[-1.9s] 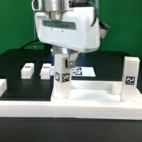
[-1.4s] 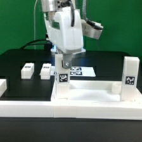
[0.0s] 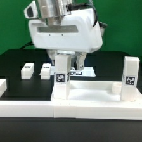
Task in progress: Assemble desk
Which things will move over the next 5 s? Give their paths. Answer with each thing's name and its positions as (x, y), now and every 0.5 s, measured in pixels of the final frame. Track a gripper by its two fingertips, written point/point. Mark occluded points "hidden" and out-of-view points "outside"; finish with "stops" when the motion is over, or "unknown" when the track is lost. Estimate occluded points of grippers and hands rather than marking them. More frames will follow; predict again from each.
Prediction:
gripper: (60, 66)/(78, 69) (52, 64)/(74, 65) (58, 64)/(68, 65) (63, 64)/(65, 67) (67, 64)/(64, 67) (63, 61)/(75, 67) (52, 63)/(76, 66) (50, 64)/(73, 65) (57, 64)/(67, 66) (60, 64)/(65, 66) (61, 64)/(62, 67)

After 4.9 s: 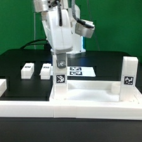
gripper: (60, 64)/(62, 67) (65, 64)/(61, 67) (67, 64)/(59, 68) (83, 47)/(74, 50) (84, 49)/(75, 53) (104, 52)/(99, 57) (103, 55)/(100, 60) (97, 65)/(97, 72) (91, 71)/(93, 78) (88, 80)/(91, 89) (89, 82)/(91, 88)

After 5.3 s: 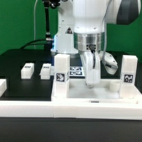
white desk leg: (62, 76) (59, 76) (54, 77) (55, 77) (68, 77) (90, 76) (107, 74) (120, 72) (119, 67) (117, 61) (105, 60)
white desk leg: (128, 77) (125, 77) (120, 76) (117, 74) (113, 69) (109, 65) (104, 63) (98, 61) (83, 58) (65, 53) (55, 53)
white desk top: (93, 92) (90, 92) (84, 92) (81, 91) (79, 89) (82, 87) (88, 86) (91, 85) (87, 82) (82, 78) (73, 77)
gripper: (89, 84)/(90, 86) (89, 84)/(89, 85) (84, 84)/(85, 85) (77, 84)/(78, 85) (64, 83)/(65, 84) (62, 83)/(64, 84) (65, 84)/(67, 85) (66, 84)/(68, 84) (64, 83)/(65, 83) (73, 82)/(74, 81) (71, 81)/(71, 81)

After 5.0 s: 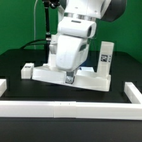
white desk leg: (105, 60) (104, 59) (113, 63) (118, 66) (118, 68) (119, 70) (119, 71) stops
white desk leg: (55, 53) (51, 57) (60, 59) (65, 64) (64, 67) (63, 68) stops
white desk top: (73, 77) (81, 81) (87, 84) (93, 90) (93, 92) (93, 94) stops
gripper: (71, 81)/(71, 81) (85, 87)/(84, 86) (85, 88)/(85, 87) (96, 99)/(96, 98) (96, 100)/(96, 99) (95, 101)/(95, 100) (94, 104)/(93, 97) (93, 105)/(92, 96) (89, 85)/(90, 78) (62, 52)/(70, 48) (47, 49)/(63, 47)

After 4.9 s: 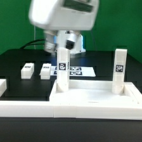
gripper: (57, 51)/(71, 49) (0, 45)/(26, 45) (1, 44)/(29, 47) outside/(15, 52) outside/(15, 54) (3, 57)/(20, 57) (12, 60)/(27, 61) (18, 61)/(33, 63) (28, 64)/(43, 67) (30, 65)/(45, 67) (35, 66)/(51, 68)

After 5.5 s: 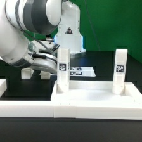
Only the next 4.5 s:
white desk leg: (46, 71) (46, 71) (46, 71) (49, 71) (48, 67) (44, 46) (47, 43) (62, 38) (76, 33) (89, 32)
gripper: (37, 69)/(52, 72) (38, 71)/(53, 74) (40, 71)/(50, 74) (42, 72)/(48, 73) (41, 72)/(48, 73) (34, 45)/(41, 45) (35, 40)/(42, 40) (68, 12)/(77, 12) (73, 16)/(84, 16) (84, 11)/(96, 9)

